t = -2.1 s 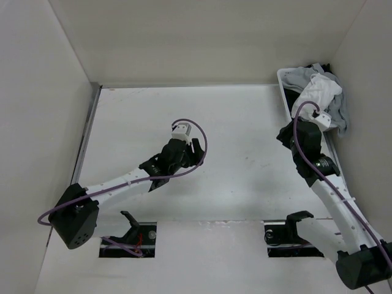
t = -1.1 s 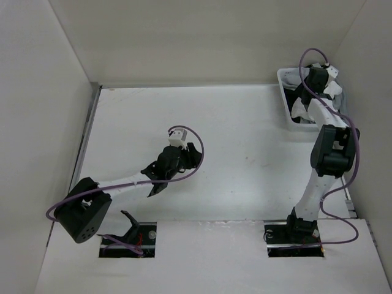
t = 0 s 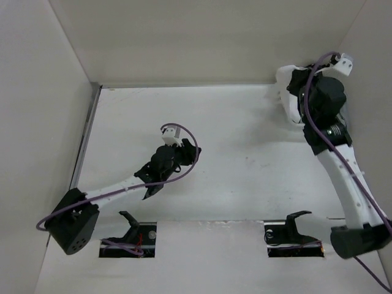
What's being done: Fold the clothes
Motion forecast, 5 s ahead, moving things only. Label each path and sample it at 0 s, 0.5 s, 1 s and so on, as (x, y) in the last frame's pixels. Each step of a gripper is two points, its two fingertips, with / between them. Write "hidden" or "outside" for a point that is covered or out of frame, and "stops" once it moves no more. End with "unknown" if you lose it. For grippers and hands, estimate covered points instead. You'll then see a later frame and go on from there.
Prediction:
white tank top: (296, 95) (229, 154) (201, 146) (201, 146) stops
robot's left gripper: (191, 148)/(200, 148) (163, 137)/(171, 135) (170, 150)/(176, 148) (213, 168)/(218, 170) (222, 171)/(227, 173) (221, 173)/(225, 175) (217, 166)/(218, 166) (201, 153)/(203, 153) (184, 149)/(185, 149) stops
robot's right gripper: (296, 70)/(296, 70) (239, 94)/(239, 94) (206, 103)/(212, 105) (245, 151)/(245, 151) (251, 157)/(253, 157) (251, 158)/(253, 159) (247, 161)/(252, 164) (228, 163)/(229, 164) (225, 138)/(231, 141) (216, 181)/(222, 182) (219, 185)/(226, 186)

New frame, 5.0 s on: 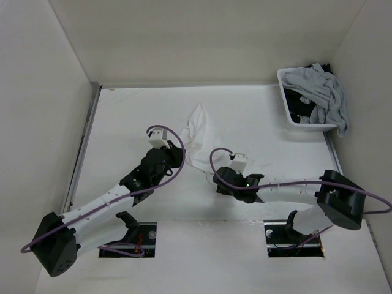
white tank top: (202, 143) (202, 143) (202, 146) (205, 150) (200, 168) (200, 165) (202, 153) (205, 142) (201, 135) (195, 128) (194, 127)
robot's left gripper: (183, 149)/(185, 149) (184, 150)/(186, 150) (179, 146)/(180, 145) (148, 98)/(150, 98) (136, 97)/(138, 97) (151, 103)/(153, 103) (159, 88)/(161, 87) (141, 87)/(143, 87) (164, 87)/(166, 86) (168, 82)/(175, 80) (157, 135)/(161, 133)
robot's right gripper: (219, 185)/(225, 185) (222, 187)/(227, 188) (229, 180)/(229, 180) (268, 111)/(268, 111) (274, 111)/(274, 111) (243, 93)/(243, 93) (240, 85)/(240, 85) (267, 85)/(267, 85) (242, 83)/(242, 83) (233, 87)/(238, 88) (230, 124)/(230, 124)

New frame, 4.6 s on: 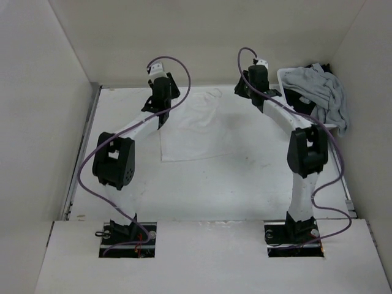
white tank top: (194, 127) (194, 127) (194, 127) (194, 127) (194, 127) (195, 136) (195, 141) (194, 139) (194, 137) stops
robot's left gripper: (166, 87)/(175, 85) (154, 145)/(160, 142) (160, 156)/(165, 153) (159, 159)/(163, 157) (160, 158)/(163, 156) (160, 155)/(161, 154) (152, 164)/(153, 163) (151, 146)/(152, 145) (153, 116)/(154, 115) (152, 126)/(155, 123) (158, 156)/(161, 152)
robot's right gripper: (236, 88)/(240, 90) (231, 132)/(232, 132) (239, 143)/(244, 145) (235, 147)/(240, 149) (233, 147)/(236, 148) (235, 147)/(235, 147) (234, 177)/(234, 177) (239, 145)/(239, 145) (227, 109)/(227, 109) (230, 119)/(230, 119) (232, 147)/(236, 149)

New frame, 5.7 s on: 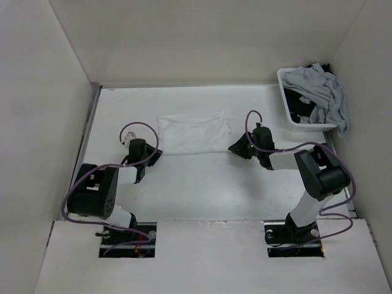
white tank top: (194, 135) (194, 135) (194, 135) (194, 135) (188, 161) (195, 172) (193, 167) (192, 161) stops
robot's left gripper: (159, 153)/(161, 151) (157, 155)/(159, 152) (158, 154)/(159, 152) (158, 148)/(159, 147) (134, 137)/(135, 136) (153, 145)/(154, 144) (159, 127)/(160, 126) (154, 142)/(155, 141) (153, 155)/(154, 154) (148, 160)/(150, 157) (164, 152)/(167, 150)
robot's right gripper: (229, 148)/(232, 150) (229, 149)/(230, 150) (228, 149)/(228, 149) (229, 148)/(229, 148) (242, 150)/(242, 150) (237, 148)/(237, 148) (229, 130)/(229, 130) (232, 151)/(232, 151) (230, 166)/(230, 166) (232, 169)/(234, 169) (223, 162)/(223, 162)

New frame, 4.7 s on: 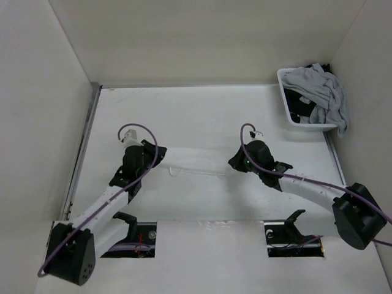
white tank top: (191, 160) (191, 160) (191, 160) (195, 161) (209, 162) (215, 162) (210, 161) (208, 161) stops
robot's left gripper: (163, 150)/(165, 148) (157, 161)/(159, 159) (154, 153)/(156, 150) (164, 150)/(167, 148) (180, 151)/(182, 150) (181, 148)/(184, 147) (171, 147)/(174, 145) (185, 152)/(189, 150) (192, 160)/(194, 158) (191, 162)/(193, 161) (186, 163)/(190, 161)
robot's right gripper: (229, 161)/(229, 161) (226, 169)/(226, 169) (227, 161)/(231, 163) (225, 165)/(225, 165) (244, 162)/(244, 162) (235, 148)/(235, 148) (199, 151)/(199, 151) (201, 151)/(201, 151) (198, 150)/(198, 150) (192, 146)/(192, 146) (191, 138)/(191, 138)

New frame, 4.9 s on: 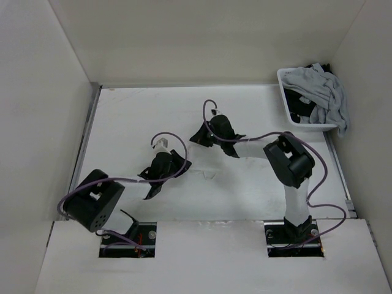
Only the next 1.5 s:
robot's left gripper: (187, 164)/(190, 162) (187, 156)/(194, 154) (152, 154)/(161, 149) (146, 161)/(154, 155)
robot's right gripper: (191, 139)/(191, 139) (226, 135)/(230, 136) (254, 143)/(263, 148) (259, 147)/(265, 150)

